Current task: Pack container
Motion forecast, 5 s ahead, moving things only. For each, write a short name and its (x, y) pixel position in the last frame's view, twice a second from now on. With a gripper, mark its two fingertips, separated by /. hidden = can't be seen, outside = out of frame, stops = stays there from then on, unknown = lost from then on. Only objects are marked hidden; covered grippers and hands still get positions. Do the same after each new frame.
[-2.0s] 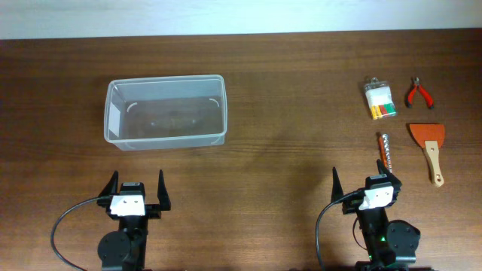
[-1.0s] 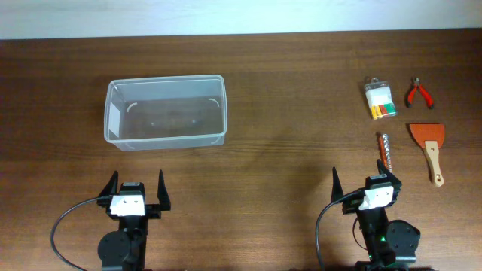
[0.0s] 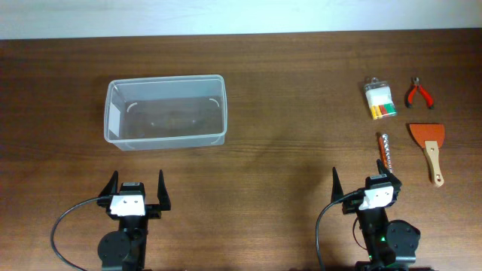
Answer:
robot's left gripper: (118, 172)/(160, 171) (118, 172)/(160, 171) (118, 172)/(160, 171) (118, 172)/(160, 171) (118, 172)/(160, 171) (118, 172)/(160, 171) (118, 172)/(160, 171) (118, 172)/(160, 171) (117, 170)/(159, 169) (112, 169)/(156, 169) (80, 97)/(133, 106)
robot's right gripper: (335, 169)/(375, 161) (335, 169)/(375, 161) (335, 169)/(375, 161) (335, 169)/(375, 161) (330, 170)/(367, 162) (329, 168)/(366, 157) (337, 116)/(376, 110) (327, 93)/(362, 94) (329, 110)/(369, 110) (321, 101)/(358, 102) (315, 93)/(351, 94)

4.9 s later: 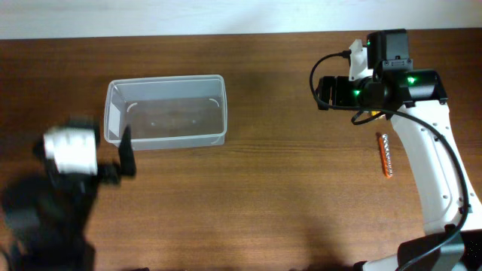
robot's left gripper: (72, 114)/(127, 120) (126, 62)/(158, 66) (94, 78)/(135, 82) (92, 79)/(134, 83) (103, 99)/(140, 101) (97, 102)/(135, 103) (93, 103)/(130, 104) (91, 107)/(128, 107) (94, 109)/(130, 109) (101, 115)/(135, 115) (101, 115)/(135, 115)
robot's right gripper: (315, 95)/(351, 96) (312, 91)/(348, 92) (278, 102)/(312, 99) (260, 118)/(293, 112) (237, 113)/(269, 103) (228, 123)/(261, 110) (224, 125)/(254, 110) (221, 125)/(249, 109) (219, 130)/(247, 115) (218, 129)/(245, 114) (216, 123)/(245, 111)

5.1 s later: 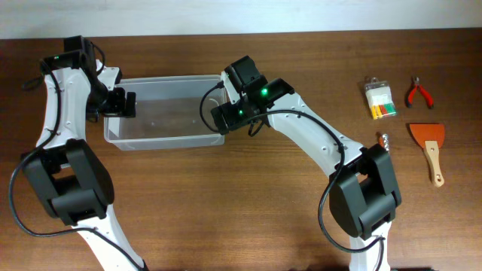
clear plastic container: (166, 112) (167, 114) (169, 114) (171, 114) (173, 116) (175, 118) (178, 123) (179, 125) (180, 120) (195, 112) (201, 109)
robot's left gripper: (101, 115)/(135, 115) (101, 115)/(135, 115) (111, 115)/(126, 115) (113, 115)/(124, 115) (113, 115)/(124, 115) (115, 115)/(122, 115) (114, 116)/(122, 116) (107, 116)/(129, 115) (109, 113)/(135, 112) (112, 110)/(140, 108) (125, 106)/(150, 102)
robot's right gripper: (217, 123)/(246, 111) (220, 129)/(250, 118) (223, 127)/(247, 119) (227, 123)/(241, 118) (229, 119)/(235, 116) (231, 117)/(234, 116) (237, 113)/(238, 113) (238, 113)/(238, 112) (238, 107)/(238, 107) (254, 101)/(254, 101) (256, 102)/(256, 102)

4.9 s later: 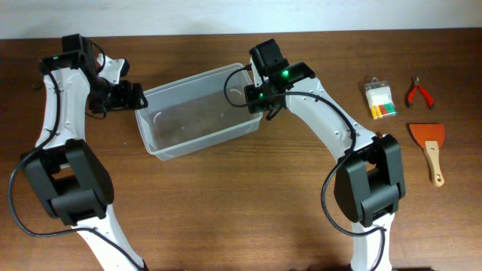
clear plastic container: (199, 111) (212, 104) (242, 95) (246, 105) (249, 116) (251, 123) stops
robot's left gripper: (121, 107)/(148, 104) (134, 95)/(157, 91) (119, 57)/(148, 55) (119, 57)/(148, 55) (115, 58)/(145, 57) stops
robot's right gripper: (255, 102)/(256, 102) (271, 100)/(271, 100) (299, 105)/(300, 105) (304, 124)/(304, 124) (310, 133)/(310, 133) stops

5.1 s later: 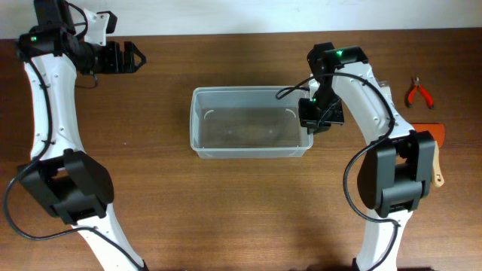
robot's right gripper: (310, 133)/(310, 133) (308, 131)/(310, 131) (303, 131)/(315, 131) (298, 112)/(333, 114) (364, 80)/(407, 89) (405, 111)/(447, 128) (407, 95)/(450, 100) (395, 105)/(434, 107) (390, 118)/(426, 117) (377, 108)/(411, 108) (372, 94)/(407, 94)

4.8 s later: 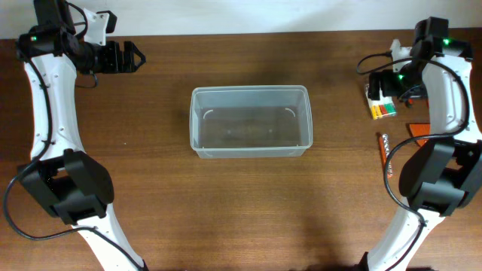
robot's right gripper: (370, 94)/(405, 94) (369, 94)/(403, 92) (369, 87)/(402, 83) (362, 128)/(394, 127) (368, 142)/(401, 148) (369, 113)/(403, 119) (369, 64)/(406, 67) (368, 97)/(400, 99) (371, 92)/(404, 90) (369, 97)/(401, 95) (368, 99)/(400, 97)

